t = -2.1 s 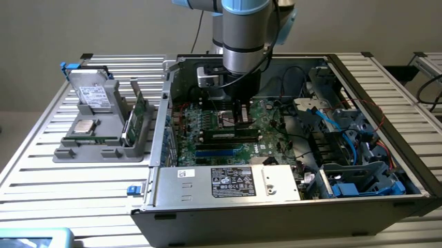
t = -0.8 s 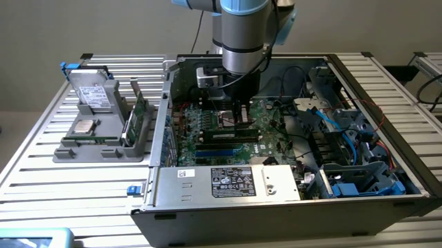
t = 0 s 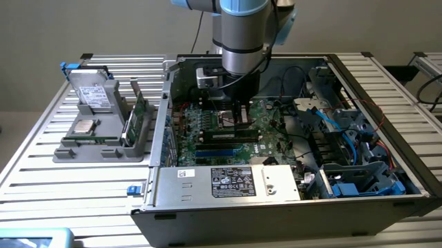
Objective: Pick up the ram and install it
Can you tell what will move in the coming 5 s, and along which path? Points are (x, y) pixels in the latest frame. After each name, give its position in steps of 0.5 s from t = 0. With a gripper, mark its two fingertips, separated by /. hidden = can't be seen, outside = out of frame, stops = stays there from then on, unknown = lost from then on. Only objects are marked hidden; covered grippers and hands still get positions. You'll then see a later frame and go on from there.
gripper: (238, 133)/(238, 134) (238, 134)/(238, 135) (238, 134)/(238, 135) (238, 131)/(239, 135) (242, 129)/(243, 132) (244, 127)/(245, 131) (244, 127)/(245, 130) (244, 127)/(245, 130) (245, 128)/(245, 129) stops

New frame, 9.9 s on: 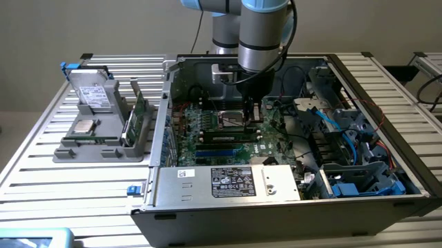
gripper: (248, 133)/(248, 133) (247, 132)/(247, 133) (241, 130)/(241, 130) (232, 130)/(232, 131) (223, 131)/(223, 131) (218, 131)/(218, 131) stops

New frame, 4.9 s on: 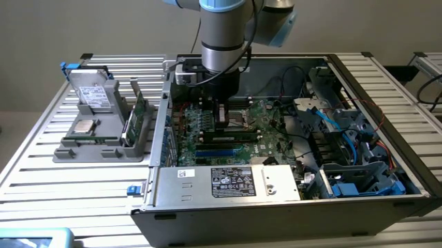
gripper: (219, 134)/(219, 134) (219, 134)/(219, 135) (219, 131)/(219, 132) (223, 130)/(223, 130) (231, 129)/(231, 129) (238, 129)/(238, 129) stops

